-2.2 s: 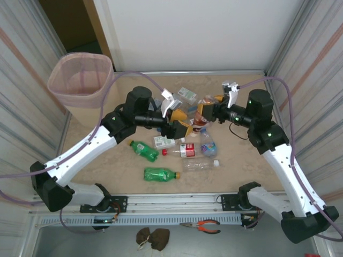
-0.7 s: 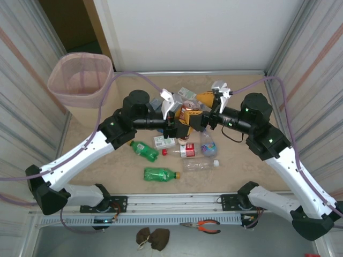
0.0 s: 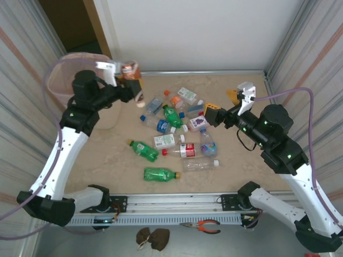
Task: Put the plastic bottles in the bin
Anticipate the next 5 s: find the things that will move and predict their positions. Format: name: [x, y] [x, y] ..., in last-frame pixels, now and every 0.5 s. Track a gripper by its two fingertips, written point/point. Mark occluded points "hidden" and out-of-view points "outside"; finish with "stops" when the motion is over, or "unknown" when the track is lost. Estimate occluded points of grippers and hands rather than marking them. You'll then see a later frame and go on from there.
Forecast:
brown-labelled bottle with white cap: [133, 82] [96, 64] [87, 70] [87, 76] hidden hidden hidden hidden hidden hidden hidden
robot's left gripper: [134, 79]/[142, 81] [91, 64]/[100, 58] [79, 73]/[82, 63] [83, 80]/[83, 68] [88, 86]/[88, 72] [88, 84]/[88, 68] [84, 76]/[84, 59] [91, 78]/[95, 65] [99, 92]/[106, 85] [108, 114]/[115, 108] [108, 116]/[116, 111]
robot's right gripper: [207, 103]/[227, 92] [211, 102]/[231, 92] [213, 104]/[232, 94] [214, 103]/[233, 95] [211, 102]/[231, 95] [211, 102]/[231, 94] [210, 102]/[230, 95] [206, 111]/[226, 105] [203, 129]/[220, 125] [179, 160]/[189, 145] [174, 177]/[176, 159]

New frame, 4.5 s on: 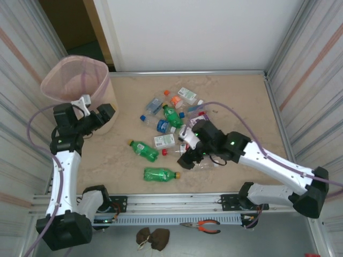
large green bottle with yellow cap: [160, 175] [160, 175] [160, 176] [158, 167] [156, 150] [157, 127] [158, 107] [156, 103] [155, 102] [148, 98] [115, 77]
clear bottle with white cap: [200, 164] [200, 166] [200, 168] [202, 170] [203, 171] stops
robot's left gripper: [108, 114]/[115, 108] [108, 117]/[116, 111] [107, 113]/[115, 108] [107, 113]/[115, 108] [108, 105]/[115, 104] [134, 105]/[142, 115] [150, 102]/[158, 112] [153, 99]/[160, 109] [158, 101]/[164, 108] [153, 96]/[160, 102] [114, 78]/[122, 78]
robot's right gripper: [180, 160]/[190, 144] [174, 177]/[176, 159] [172, 179]/[173, 165] [172, 178]/[172, 171] [169, 162]/[171, 156] [166, 139]/[170, 134] [164, 124]/[168, 118] [162, 121]/[167, 115] [162, 121]/[167, 115] [161, 123]/[172, 110] [178, 122]/[192, 108]

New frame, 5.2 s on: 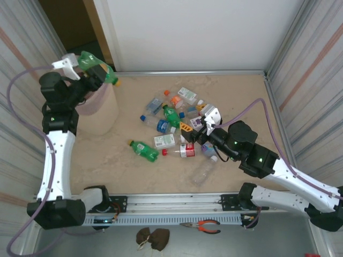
large green bottle with yellow cap: [98, 67] [82, 62] [81, 72] hidden hidden hidden hidden hidden hidden hidden hidden
robot's left gripper: [97, 69]/[104, 66] [71, 57]/[80, 53] [75, 75]/[85, 71] [88, 92]/[98, 87] [85, 89]/[96, 82] [80, 81]/[92, 74] [81, 80]/[93, 74] [87, 86]/[98, 80] [90, 88]/[101, 82] stops
robot's right gripper: [182, 122]/[197, 108] [184, 124]/[199, 110] [185, 126]/[199, 112] [188, 126]/[203, 112] [190, 126]/[205, 113] [202, 128]/[219, 125] [216, 139]/[229, 148] [212, 152]/[221, 159] [214, 157]/[219, 163] [212, 158]/[217, 164] [213, 157]/[216, 161]

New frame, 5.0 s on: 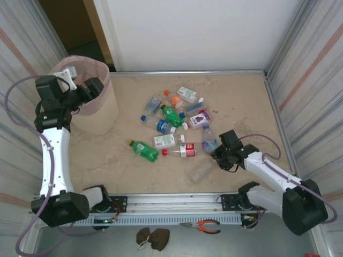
clear bottle with white cap: [203, 170] [206, 161] [207, 140] [201, 124] [191, 121] [189, 121] [188, 121] [174, 109] [138, 85] [89, 67] [85, 77]
robot's left gripper: [92, 88]/[102, 82] [100, 84]/[109, 81] [138, 88]/[145, 95] [172, 105]/[174, 123] [194, 118]/[193, 137] [194, 120]/[192, 136] [193, 122]/[191, 136] [184, 115]/[185, 128] [132, 84]/[141, 90] [88, 77]/[99, 78] [80, 90]/[90, 89]
robot's right gripper: [213, 157]/[216, 161] [214, 144]/[218, 147] [213, 120]/[217, 120] [207, 104]/[211, 100] [194, 107]/[197, 101] [194, 106]/[197, 99] [193, 108]/[197, 99] [201, 110]/[211, 93] [206, 112]/[218, 97] [203, 112]/[215, 98] [202, 114]/[214, 100]

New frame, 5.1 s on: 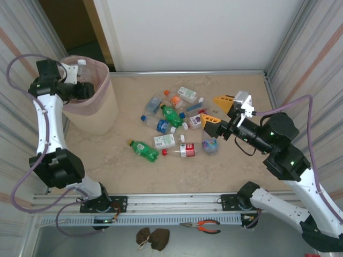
clear bottle with white cap: [84, 79] [93, 77] [91, 80] [93, 89] hidden hidden [93, 107] stops
cream bin with pink liner: [80, 94] [81, 99] stops
robot's left gripper: [83, 91]/[93, 90] [95, 89]/[104, 88] [90, 92]/[99, 91] [91, 100]/[103, 98] [89, 96]/[102, 94] [98, 85]/[111, 86] [137, 112]/[149, 117] [133, 142]/[145, 138] [127, 150]/[134, 141] [130, 147]/[135, 139] [131, 144]/[135, 138]
robot's right gripper: [202, 114]/[214, 100] [204, 115]/[216, 101] [205, 117]/[217, 104] [205, 118]/[217, 105] [206, 117]/[218, 105] [204, 118]/[217, 107] [204, 119]/[217, 109] [203, 120]/[216, 110] stops

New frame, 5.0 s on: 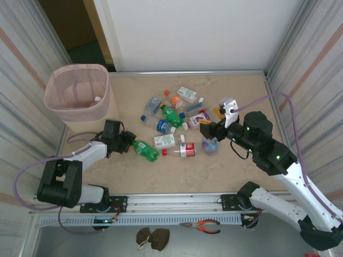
small green bottle with yellow cap: [145, 150] [141, 149] [130, 134] hidden hidden hidden hidden [79, 109] [79, 109] [79, 109] hidden
robot's left gripper: [131, 144]/[135, 139] [127, 141]/[130, 137] [113, 124]/[116, 120] [96, 78]/[102, 77] [70, 48]/[79, 50] [62, 73]/[69, 74] [72, 97]/[77, 96] [75, 98]/[85, 95] [75, 89]/[87, 85] [92, 85]/[102, 82] [138, 100]/[147, 100]
robot's right gripper: [200, 120]/[214, 110] [202, 120]/[215, 111] [202, 120]/[215, 111] [202, 120]/[215, 111] [200, 120]/[213, 111] [199, 120]/[212, 111] [201, 120]/[214, 111] [203, 119]/[216, 110] [202, 120]/[215, 111] [200, 124]/[213, 115] [198, 132]/[210, 121]

